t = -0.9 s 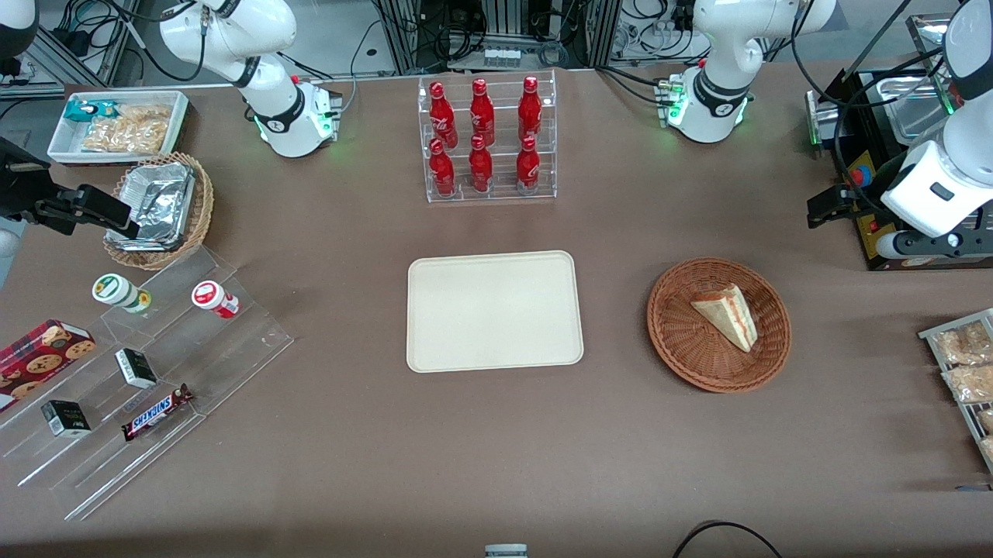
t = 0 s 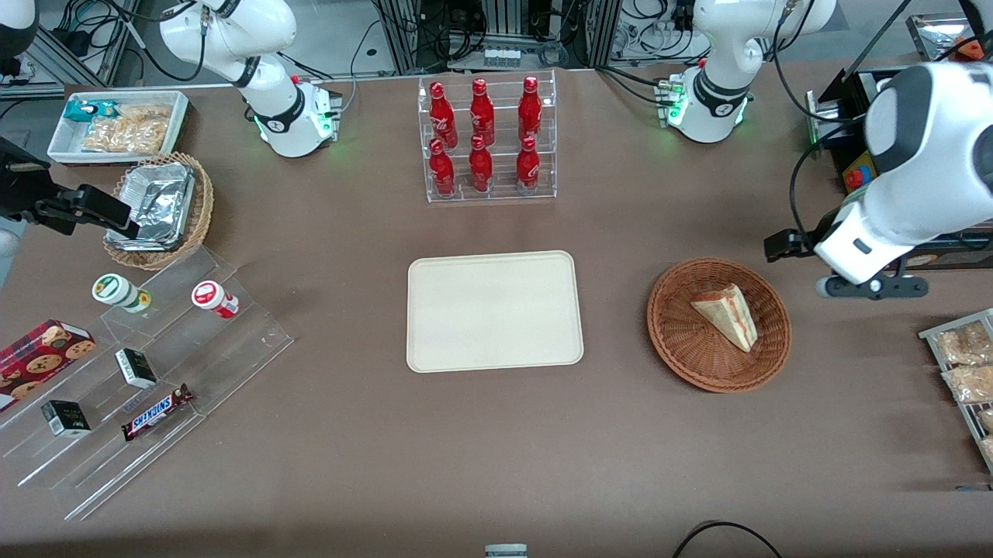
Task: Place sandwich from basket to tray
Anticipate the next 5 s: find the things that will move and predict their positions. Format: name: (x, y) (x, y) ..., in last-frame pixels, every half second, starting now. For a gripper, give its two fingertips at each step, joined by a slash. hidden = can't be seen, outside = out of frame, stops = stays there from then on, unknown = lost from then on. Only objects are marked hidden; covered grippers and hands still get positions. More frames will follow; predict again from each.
triangular sandwich: (726, 316) (726, 316) (726, 316) (726, 316) (726, 316) (726, 316) (703, 314) (674, 311) (624, 309) (563, 307) (501, 305)
gripper: (771, 257)/(826, 257) (740, 279)/(789, 280) (731, 292)/(772, 278) (726, 307)/(754, 278) (717, 317)/(740, 285) (715, 316)/(734, 289) (723, 298)/(732, 287) (684, 291)/(691, 287) (599, 287)/(605, 286) (533, 290)/(540, 289) (494, 285)/(501, 284)

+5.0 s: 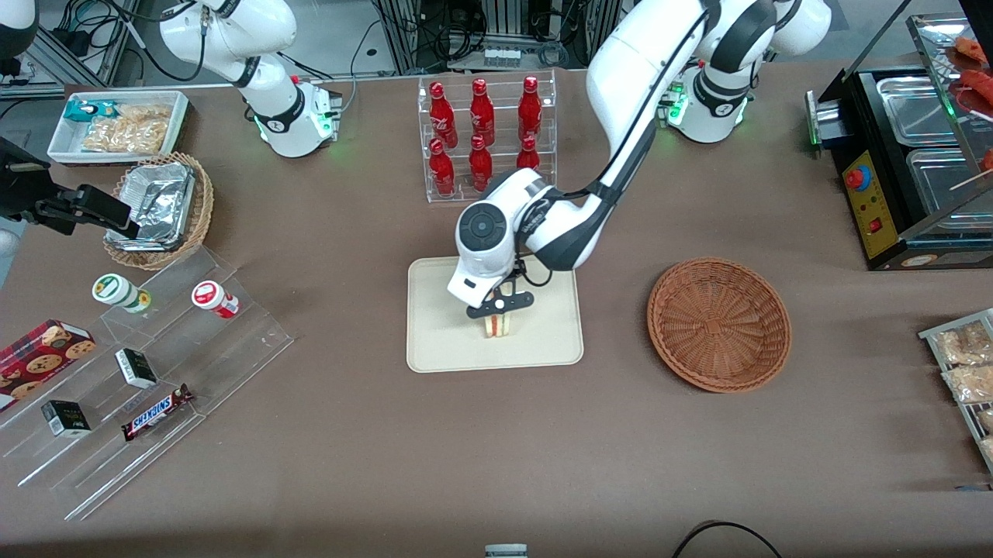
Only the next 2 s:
gripper: (492, 285)/(498, 284) (485, 290)/(496, 287) (473, 294)/(512, 285) (502, 275)/(547, 262) (592, 294)/(640, 283)

